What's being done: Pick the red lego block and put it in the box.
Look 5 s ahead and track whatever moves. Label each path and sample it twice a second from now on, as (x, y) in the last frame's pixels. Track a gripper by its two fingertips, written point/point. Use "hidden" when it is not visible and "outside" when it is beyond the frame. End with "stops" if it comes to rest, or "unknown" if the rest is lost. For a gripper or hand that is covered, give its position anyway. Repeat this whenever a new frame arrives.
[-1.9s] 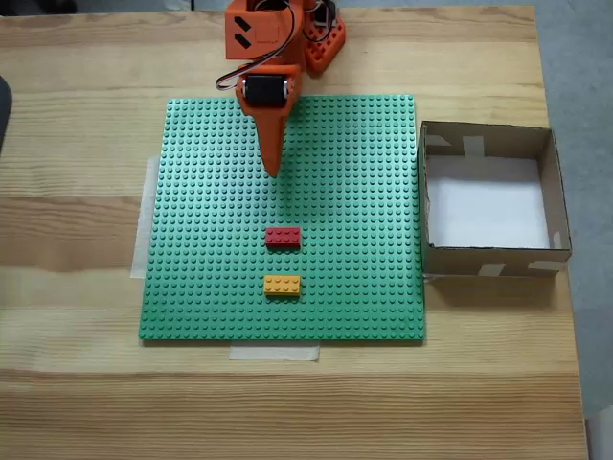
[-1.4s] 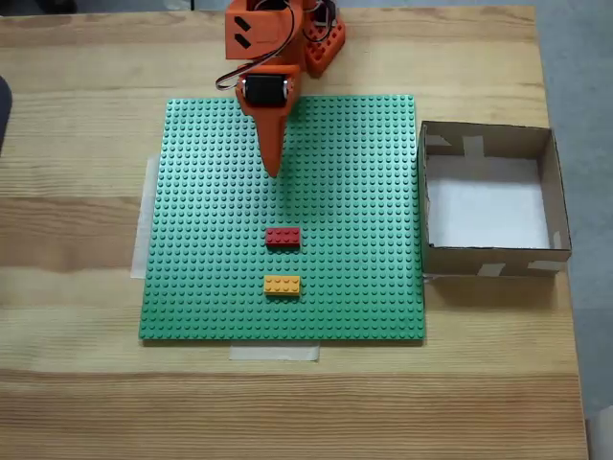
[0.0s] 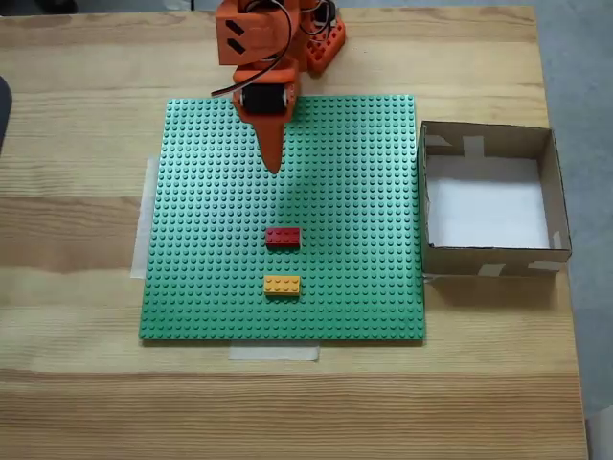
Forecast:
red lego block: (283, 237) (283, 237) (283, 237) (283, 237) (283, 237) (283, 237) (283, 237) (283, 236) (281, 227) (282, 208) (341, 177)
gripper: (274, 177)/(274, 177) (260, 193)/(259, 199) (266, 197)/(263, 219) (272, 214)/(270, 242) (278, 229)/(276, 258) (284, 230)/(283, 261) (284, 234)/(282, 265) (284, 234)/(283, 250) (283, 234)/(283, 245) (283, 213)/(283, 223) (331, 187)/(335, 196)

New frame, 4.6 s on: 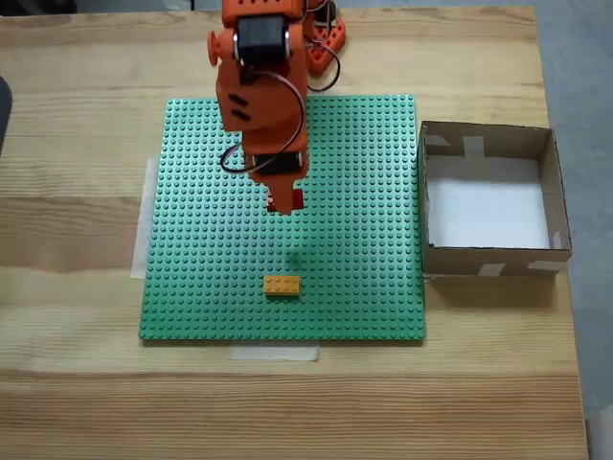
red lego block: (284, 200) (355, 172) (454, 103) (481, 138) (504, 180) (502, 200) (495, 202) (488, 210) (484, 215) stops
gripper: (286, 205)/(285, 215) (350, 176)/(354, 185) (451, 107)/(461, 112) (485, 131)/(497, 135) (505, 180)/(517, 185) (506, 202)/(517, 208) (497, 205)/(508, 211) (488, 217)/(501, 224) (496, 203)/(516, 213) (471, 157)/(476, 157) (342, 149)/(342, 149)

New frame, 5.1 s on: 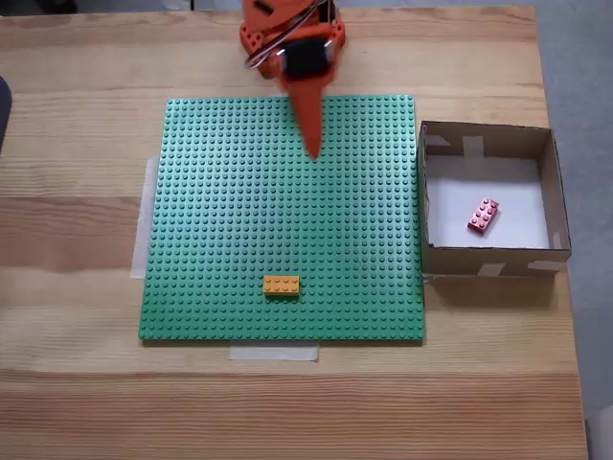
gripper: (322, 158)/(322, 158) (287, 177)/(287, 177) (277, 185)/(277, 185) (279, 182)/(279, 182) stops

